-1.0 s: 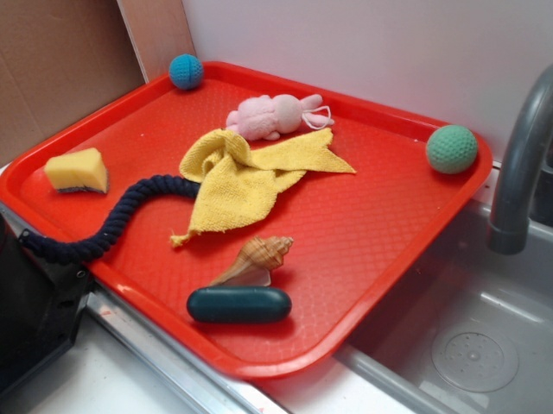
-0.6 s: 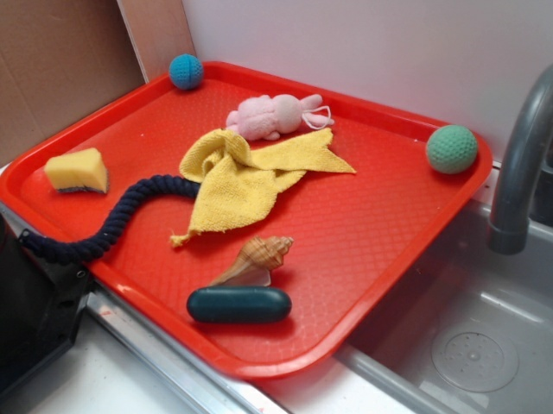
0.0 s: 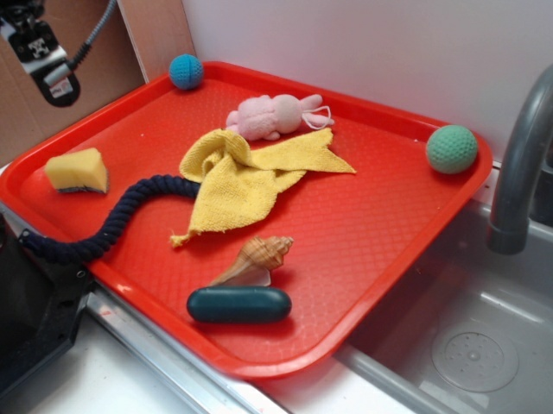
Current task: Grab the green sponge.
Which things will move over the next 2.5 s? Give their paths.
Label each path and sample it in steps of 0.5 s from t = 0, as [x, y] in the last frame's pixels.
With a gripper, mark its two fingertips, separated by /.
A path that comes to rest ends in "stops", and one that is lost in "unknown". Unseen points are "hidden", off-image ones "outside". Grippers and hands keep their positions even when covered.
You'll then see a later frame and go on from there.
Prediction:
yellow sponge with dark green pad: [77, 171] [77, 171] [79, 169] [86, 163] [94, 133] [91, 77]
robot's right gripper: [50, 63]/[70, 89] [75, 101]/[78, 134] [74, 143]/[69, 182] [116, 154]/[111, 188] [120, 149]/[120, 172] [105, 78]/[118, 95]

